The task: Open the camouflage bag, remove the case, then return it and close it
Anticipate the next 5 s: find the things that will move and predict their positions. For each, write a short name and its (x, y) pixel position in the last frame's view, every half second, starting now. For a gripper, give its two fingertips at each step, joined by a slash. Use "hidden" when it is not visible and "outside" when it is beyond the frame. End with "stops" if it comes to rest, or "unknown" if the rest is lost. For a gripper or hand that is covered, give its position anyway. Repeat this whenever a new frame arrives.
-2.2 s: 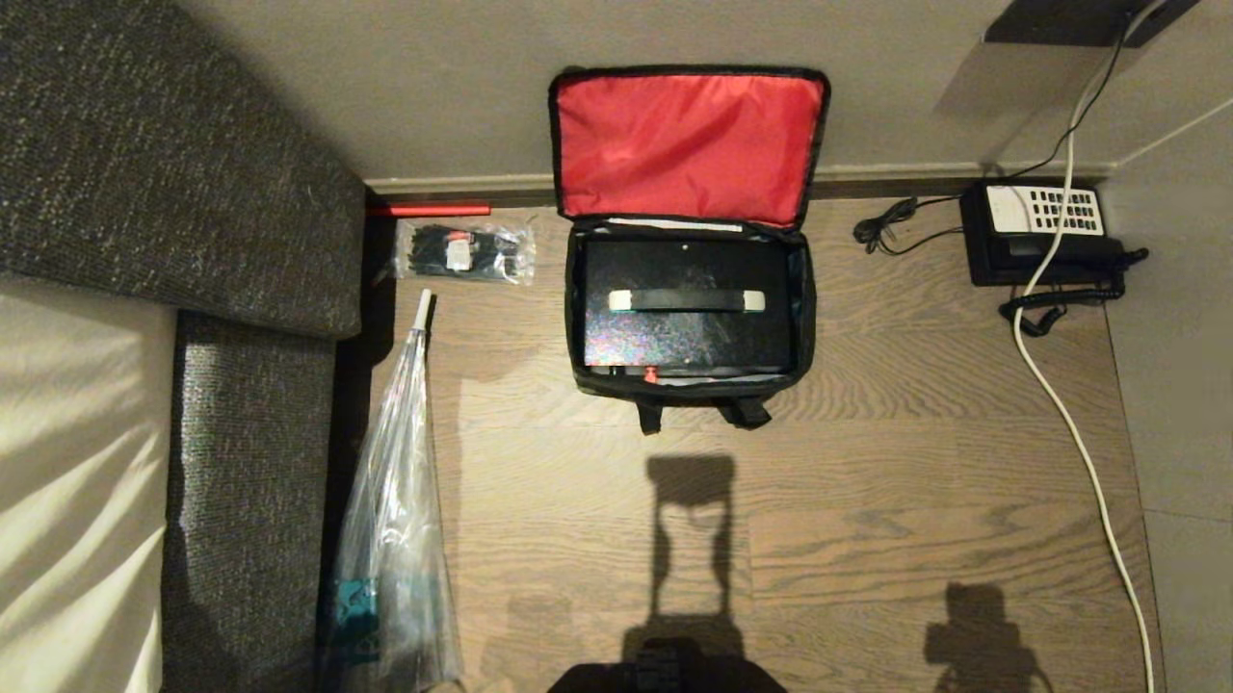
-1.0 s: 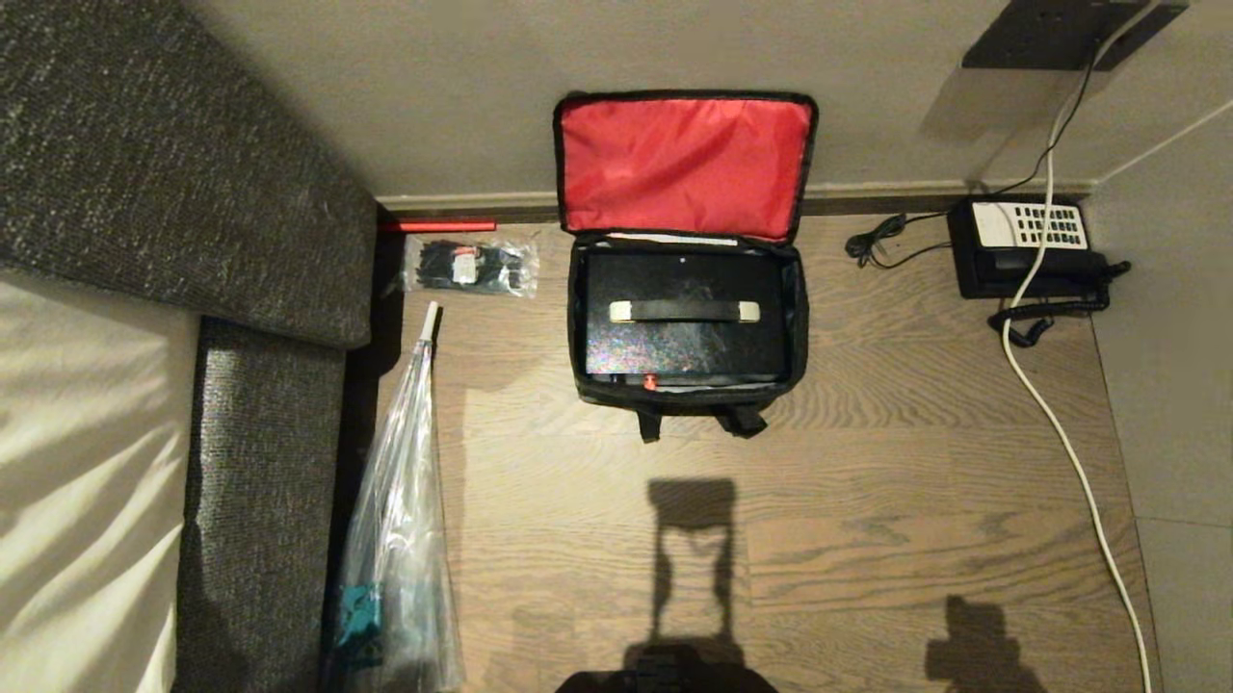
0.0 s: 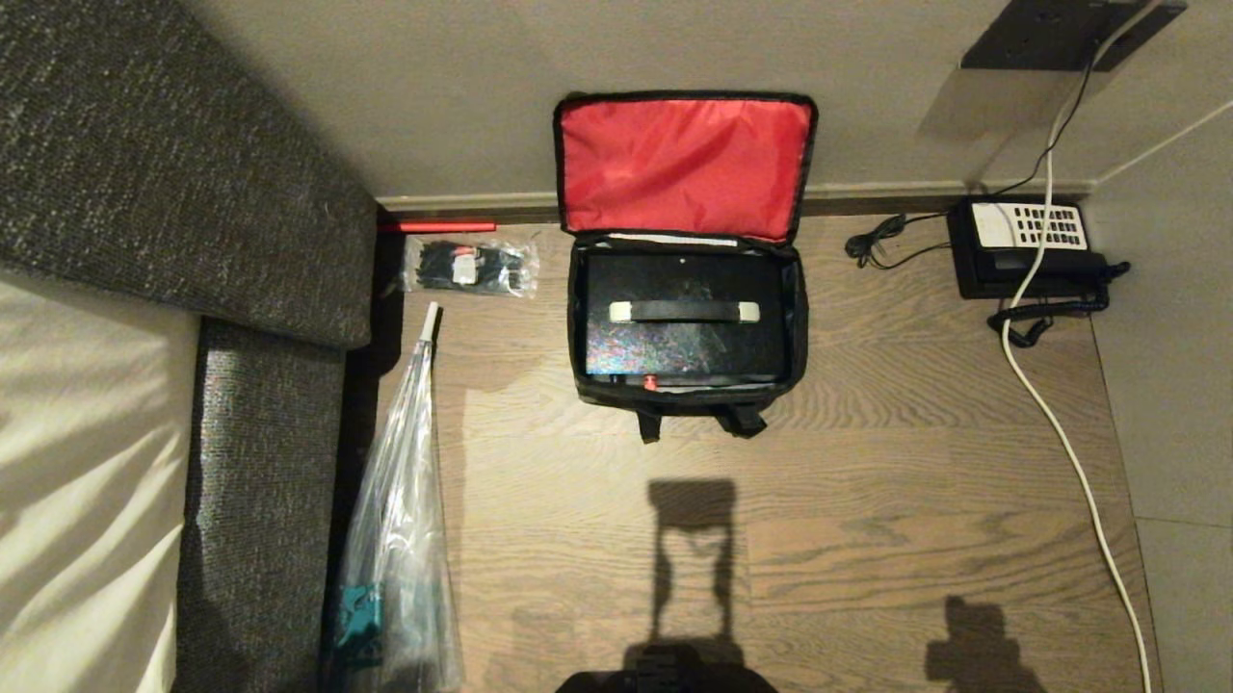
robot's right gripper: outside outside outside outside (1031, 451)/(1033, 450) (787, 301)/(788, 301) (712, 367)/(750, 355) (702, 346)/(760, 304) (733, 336)/(794, 282) (743, 337)/(794, 267) (698, 319)/(747, 246)

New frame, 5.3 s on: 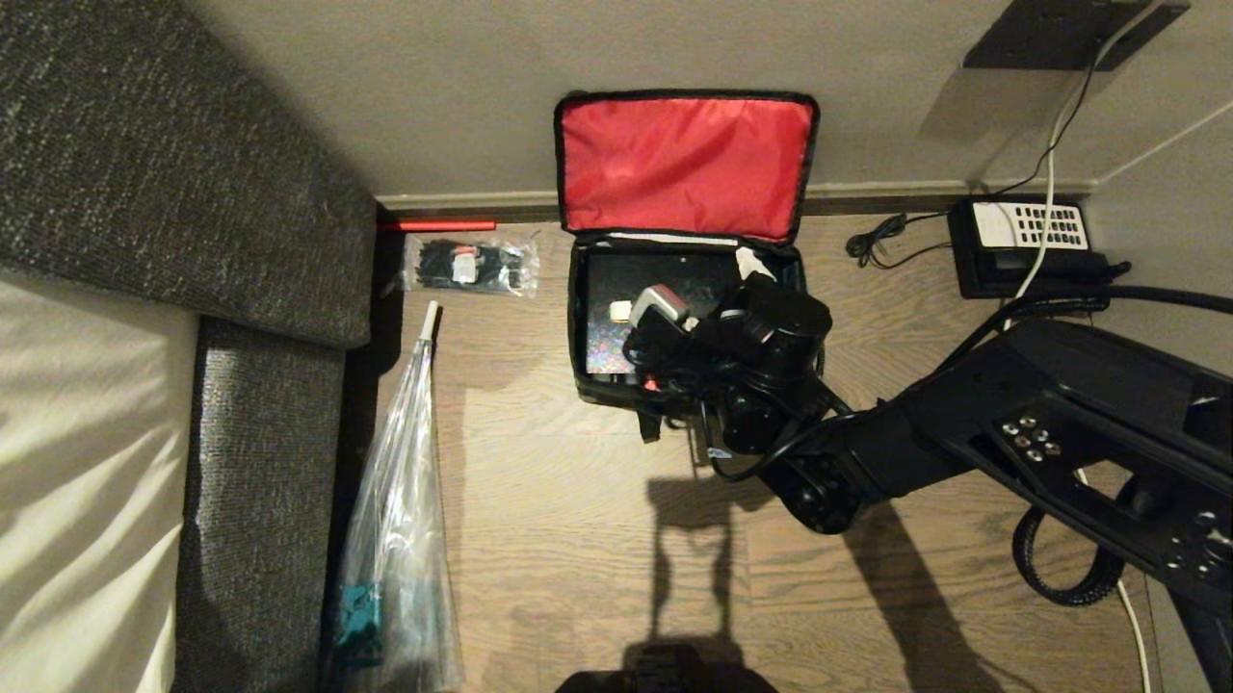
camouflage bag with red-lined lid: (686, 258) (686, 258) (686, 258) (686, 258) (685, 254) (684, 251) (686, 254) (696, 253) (711, 248) stops
black case with handle: (684, 320) (684, 320) (684, 320) (684, 318) (685, 310) (686, 305) (686, 309) (691, 309) (700, 304) (701, 296) (702, 292)
robot's right gripper: (687, 323)/(732, 254) (689, 339)/(727, 273) (697, 318)/(733, 255) (696, 304)/(734, 242) (705, 283)/(746, 225) (708, 285)/(749, 229) (714, 282)/(735, 253) (722, 266)/(726, 260) (717, 251)/(722, 245) (710, 238)/(716, 231) (720, 220)/(726, 213)

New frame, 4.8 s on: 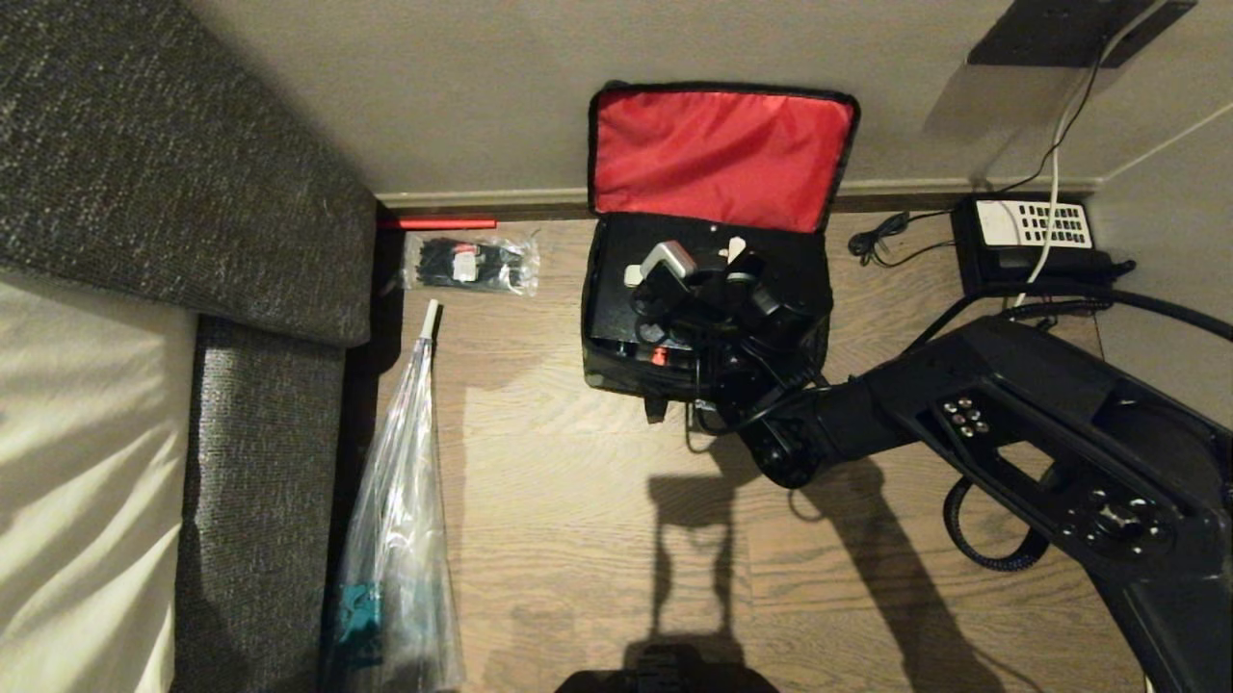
camouflage bag with red-lined lid: (713, 244) (713, 259) (724, 249) (714, 264) (711, 268) (711, 268) (719, 264) stops
black case with handle: (701, 295) (703, 288) (710, 279) (700, 293) (697, 304) (696, 313) (709, 281) (714, 268) (728, 262) (758, 252) (834, 244)
robot's right gripper: (717, 231)/(723, 225) (721, 220)/(728, 212) (729, 209)/(737, 201) (714, 232)/(721, 225) (700, 264)/(706, 257) (705, 264)/(710, 257) (722, 225)/(730, 217) (729, 206)/(738, 198) (754, 193)/(763, 184) (796, 172)/(806, 161) (898, 159)/(911, 149)

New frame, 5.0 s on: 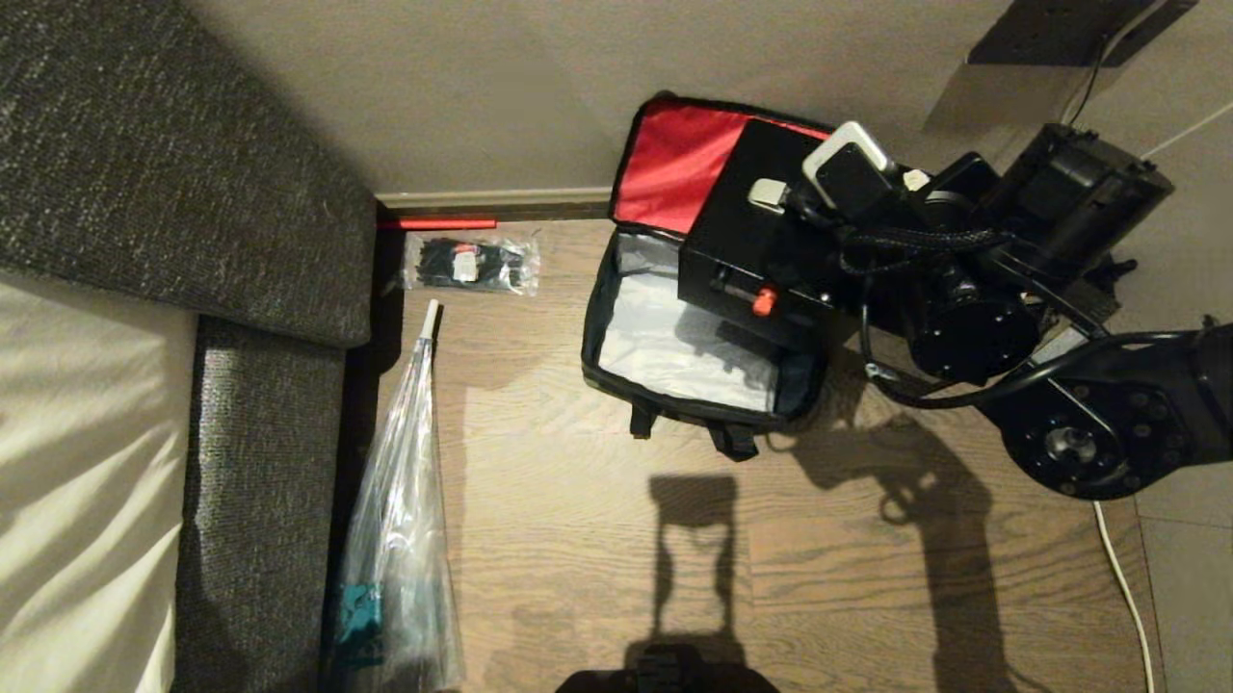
camouflage bag with red-lined lid: (722, 268) (722, 268) (722, 268) (722, 268) (711, 272) (676, 289) (664, 298) (652, 307) (644, 314) stops
black case with handle: (834, 244) (913, 248) (983, 257) (1006, 275) (975, 279) (928, 287) (916, 298) (903, 308) (892, 318) stops
robot's right gripper: (898, 159)/(911, 149) (1020, 158)/(1036, 149) (1115, 153)/(1133, 144) (1141, 188)/(1158, 180) (1079, 211)/(1093, 204) (993, 207)/(1005, 200) (973, 229)/(985, 222) (958, 250)/(968, 245) (947, 274)/(956, 269) (915, 333)/(948, 311) (864, 408)/(910, 367)

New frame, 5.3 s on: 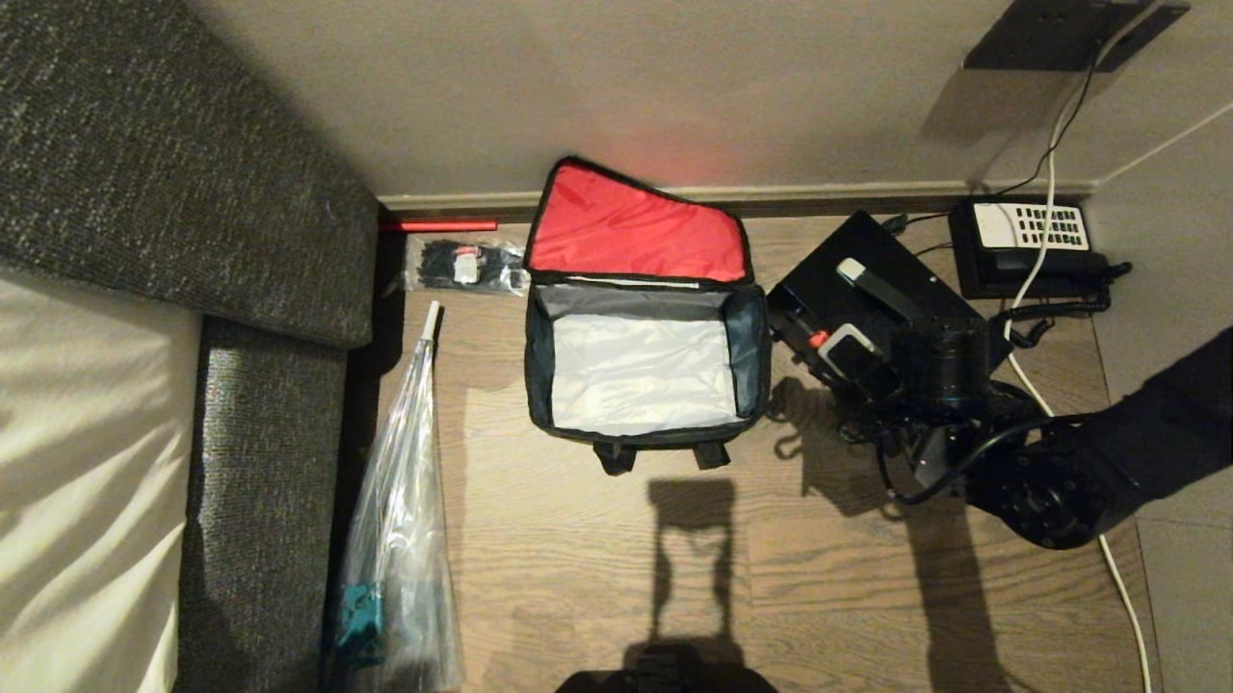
robot's right gripper: (884, 392)/(919, 361) (1088, 361)/(1091, 359) outside outside outside stops

